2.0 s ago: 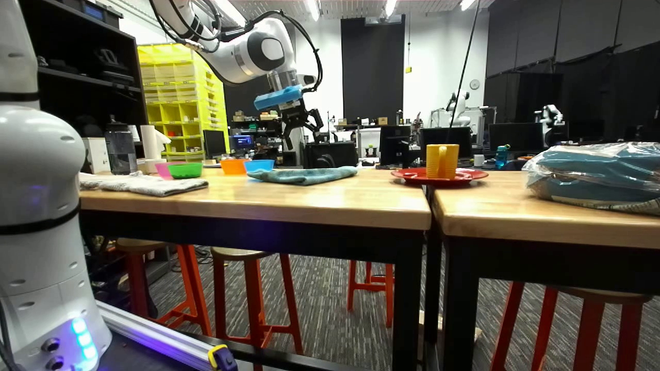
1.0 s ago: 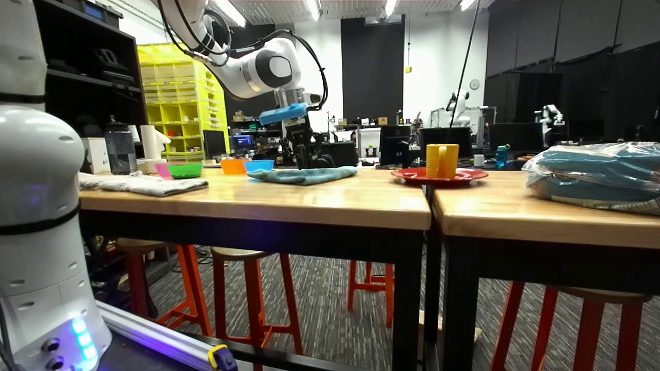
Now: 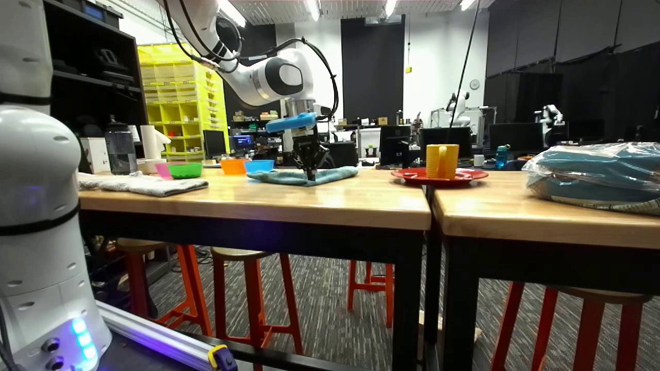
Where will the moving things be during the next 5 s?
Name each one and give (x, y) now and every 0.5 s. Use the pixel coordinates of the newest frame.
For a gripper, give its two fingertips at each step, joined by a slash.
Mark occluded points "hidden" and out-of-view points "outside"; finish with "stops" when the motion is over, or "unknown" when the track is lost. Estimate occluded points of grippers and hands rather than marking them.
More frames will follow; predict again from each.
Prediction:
gripper: (312, 184)/(312, 184) (312, 186)/(312, 186) (317, 191)/(317, 191) (325, 194)/(325, 194) (327, 185)/(314, 186) (308, 175)/(280, 179) (278, 169)/(248, 175) (266, 163)/(236, 170) (264, 168)/(236, 177) stops

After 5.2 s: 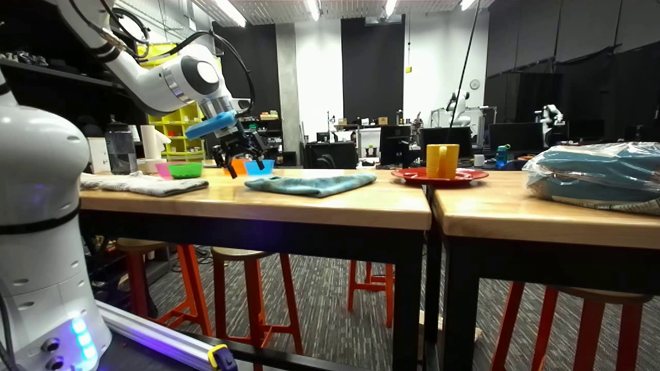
teal towel: (311, 184) (311, 184) (311, 184) (311, 184) (311, 184) (311, 184) (311, 184) (311, 184) (310, 184) (299, 183) (275, 182)
gripper: (262, 170)/(237, 178) (267, 169)/(238, 177) (277, 167)/(249, 176) (268, 169)/(246, 176) (265, 171)/(246, 179) (268, 174)/(251, 182) (280, 176)/(264, 183) (280, 182)/(264, 188) (277, 184)/(270, 186) (263, 185)/(262, 185) (231, 183)/(230, 183)

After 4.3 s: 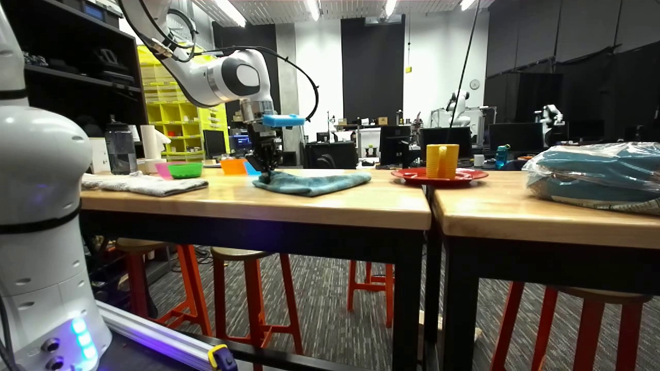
teal towel: (309, 183) (286, 183) (263, 182) (255, 178) (260, 174) (266, 174) (273, 176) stops
gripper: (271, 185)/(270, 185) (247, 185)/(246, 185) (219, 180)/(218, 180) (221, 167)/(220, 167) (231, 155)/(230, 155) (244, 158)/(243, 158) (262, 160)/(261, 160) (278, 164)/(272, 163) (303, 151)/(287, 156) (299, 148)/(274, 153) (276, 138)/(246, 140)

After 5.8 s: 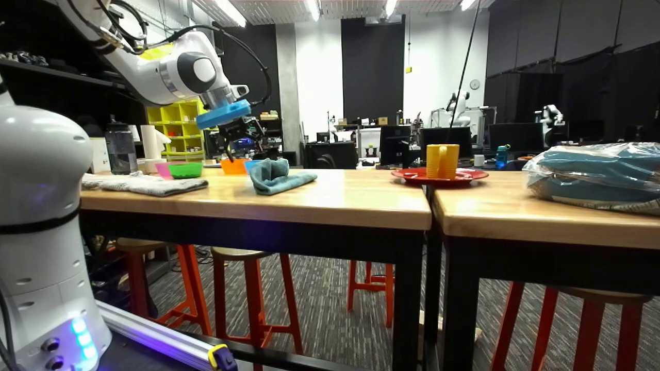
gripper: (260, 153)/(234, 162) (269, 150)/(246, 165) (270, 156)/(254, 168) (269, 158)/(265, 161) (273, 154)/(273, 154) (265, 158)/(253, 163) (268, 150)/(244, 163) (271, 156)/(253, 168) (269, 163)/(264, 166) (267, 163)/(266, 163) (276, 152)/(275, 152)

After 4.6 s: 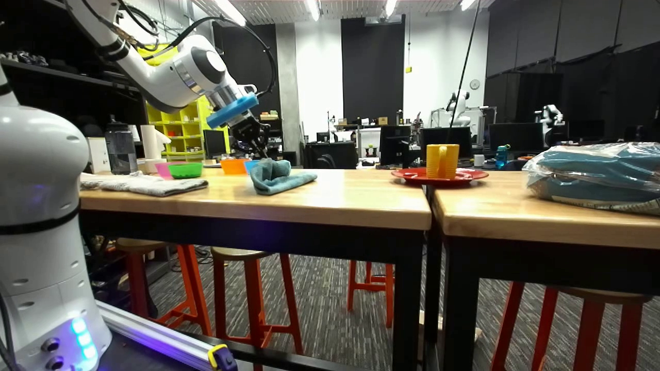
teal towel: (277, 177) (281, 173) (286, 172) (290, 170) (295, 169) (297, 173) (298, 177) stops
gripper: (268, 162)/(267, 162) (279, 149)/(279, 149) (295, 145)/(294, 145) (309, 146)/(308, 146) (320, 146)/(319, 146) (326, 150)/(325, 151) (330, 145)/(321, 153) (318, 155)/(295, 165) (309, 165)/(293, 170) (304, 168)/(303, 169) (313, 164)/(312, 164)

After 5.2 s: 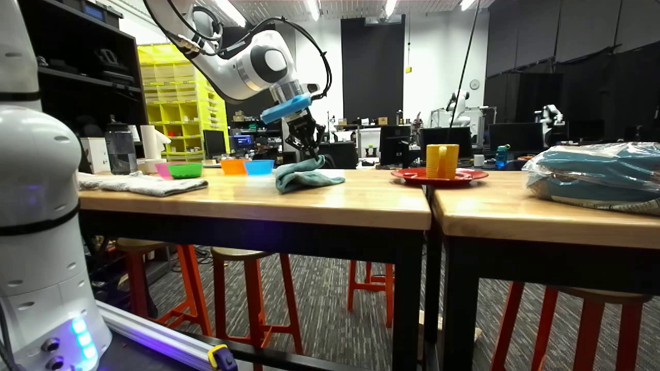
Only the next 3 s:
gripper: (317, 162)/(316, 162) (326, 168)/(325, 168) (330, 177)/(329, 177) (337, 170)/(322, 175) (335, 161)/(309, 168) (325, 153)/(297, 160) (311, 150)/(281, 155)

